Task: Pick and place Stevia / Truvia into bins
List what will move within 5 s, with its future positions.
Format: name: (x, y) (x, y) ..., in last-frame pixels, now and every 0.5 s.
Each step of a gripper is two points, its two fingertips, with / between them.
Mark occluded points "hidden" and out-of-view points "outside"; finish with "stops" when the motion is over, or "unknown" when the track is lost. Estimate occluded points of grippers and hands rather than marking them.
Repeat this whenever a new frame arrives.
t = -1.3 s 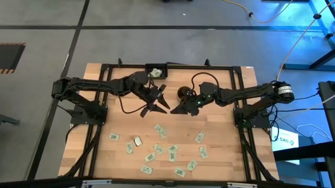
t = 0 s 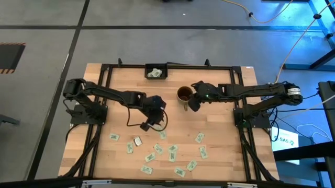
green sweetener packet: (163, 134) hidden hidden hidden hidden hidden hidden hidden hidden (157, 72) (157, 72)
robot's left gripper: (163, 122)/(161, 125) (163, 130)/(161, 132) (164, 135)/(162, 137) (164, 135)/(163, 136) (166, 125)/(166, 125) (164, 88)/(164, 88) (160, 69)/(160, 69) (157, 71)/(158, 71) (163, 73)/(164, 74) (165, 99)/(164, 103) (159, 115)/(159, 119)
robot's right gripper: (190, 97)/(190, 97) (191, 97)/(191, 97) (191, 97)/(191, 97) (191, 98)/(191, 98) (191, 98)/(191, 98) (192, 98)/(192, 98) (191, 99)/(192, 99) (197, 96)/(197, 95) (203, 89)/(203, 89) (204, 85)/(204, 85) (202, 85)/(203, 84)

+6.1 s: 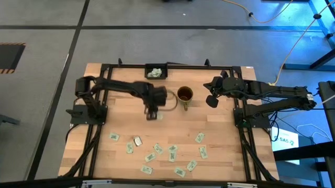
green sweetener packet: (159, 115) (159, 83) (159, 65) (158, 68) (158, 71) stops
robot's left gripper: (157, 112)/(157, 112) (156, 67)/(156, 67) (155, 68)/(155, 68) (155, 70)/(155, 70) (157, 66)/(158, 68) (142, 91)/(142, 95) (122, 116)/(123, 119) (118, 133)/(118, 136) (116, 135)/(117, 137) (116, 137)/(116, 137) (142, 126)/(142, 126)

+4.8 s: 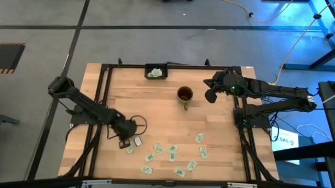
robot's left gripper: (128, 138)/(128, 138) (155, 93)/(155, 93) (161, 68)/(161, 68) (159, 70)/(159, 70) (159, 69)/(160, 70) (163, 68)/(164, 70) (164, 91)/(164, 93) (164, 97)/(164, 99) stops
robot's right gripper: (203, 81)/(204, 81) (203, 81)/(203, 81) (203, 82)/(204, 81) (203, 81)/(203, 81) (203, 81)/(203, 81) (201, 89)/(201, 88) (198, 118)/(198, 118) (199, 132)/(200, 129) (200, 136)/(202, 134) stops

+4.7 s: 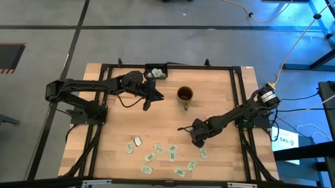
green sweetener packet: hidden hidden (187, 109) (173, 96) (170, 93) (167, 90) (163, 85) (160, 78) (156, 70) (157, 72) (159, 73)
robot's left gripper: (164, 97)/(164, 99) (164, 97)/(164, 99) (164, 96)/(165, 97) (166, 93)/(166, 95) (165, 91)/(166, 93) (165, 90)/(166, 92) (164, 90)/(164, 90) (156, 80)/(156, 81) (156, 75)/(156, 75) (158, 75)/(158, 75) (155, 69)/(156, 70)
robot's right gripper: (202, 136)/(203, 135) (200, 131)/(200, 131) (186, 103)/(187, 103) (174, 92)/(174, 92) (170, 91)/(170, 91) (167, 89)/(167, 89) (167, 90)/(168, 88) (190, 91)/(192, 86) (196, 94)/(198, 90) (195, 97)/(198, 93) (195, 101)/(197, 97)

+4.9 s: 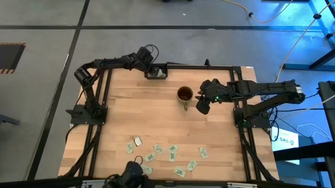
green sweetener packet: (203, 152) (203, 152) hidden hidden hidden hidden hidden (184, 93) (181, 89) (180, 87) (178, 84)
robot's left gripper: (155, 72)/(157, 72) (161, 69)/(162, 70) (168, 84)/(168, 86) (169, 91)/(169, 93) (169, 93)/(169, 95) (169, 93)/(169, 95) (170, 94)/(170, 95) (175, 93)/(176, 95) (175, 88)/(176, 92) (177, 85)/(179, 88) (177, 82)/(179, 85)
robot's right gripper: (195, 98)/(198, 94) (197, 123)/(197, 118) (201, 144)/(201, 140) (202, 150)/(202, 146) (202, 153)/(202, 150) (202, 151)/(202, 151) (200, 133)/(200, 133) (187, 93)/(187, 93) (181, 84)/(181, 84) stops

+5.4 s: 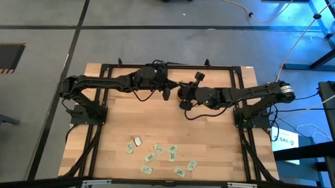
green sweetener packet: (178, 84) hidden hidden hidden (156, 73) stops
robot's left gripper: (178, 84)/(179, 84) (169, 77)/(169, 77) (161, 70)/(161, 70) (158, 72)/(158, 72) (155, 70)/(156, 71) (153, 65)/(154, 66) (147, 101)/(146, 104) (137, 122)/(136, 125) (138, 131)/(137, 135) (137, 138)/(136, 141) (137, 138)/(137, 138)
robot's right gripper: (179, 84)/(179, 83) (200, 79)/(204, 74) (201, 79)/(205, 74) (198, 81)/(202, 76) stops

